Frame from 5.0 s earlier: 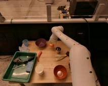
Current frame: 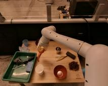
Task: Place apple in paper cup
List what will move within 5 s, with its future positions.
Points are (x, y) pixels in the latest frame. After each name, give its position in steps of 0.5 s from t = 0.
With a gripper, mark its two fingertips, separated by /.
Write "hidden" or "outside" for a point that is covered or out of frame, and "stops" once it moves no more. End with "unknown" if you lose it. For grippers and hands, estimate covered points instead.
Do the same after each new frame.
red-yellow apple: (41, 50) (40, 53) (39, 56) (38, 59) (37, 61) (38, 62) (37, 64) (37, 66) (37, 68) (36, 68) (38, 69)
robot's right gripper: (40, 50)/(40, 50) (39, 52)/(38, 52) (37, 56)/(36, 56) (36, 59)/(35, 59) (37, 61)/(36, 61) (37, 63)/(36, 63) (37, 63)/(36, 63) (36, 63)/(36, 63) (38, 67)/(33, 68) (42, 68)/(29, 70) (43, 68)/(29, 70)

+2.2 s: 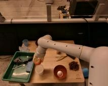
red-yellow apple: (37, 61) (38, 63) (37, 65) (37, 66) (37, 68) (36, 69) (38, 70) (39, 71) stops
robot's right gripper: (37, 62)/(36, 62) (37, 63)/(36, 63) (37, 63)/(36, 63) (36, 64)/(35, 64) (40, 68)/(31, 69) (43, 68)/(29, 70) stops

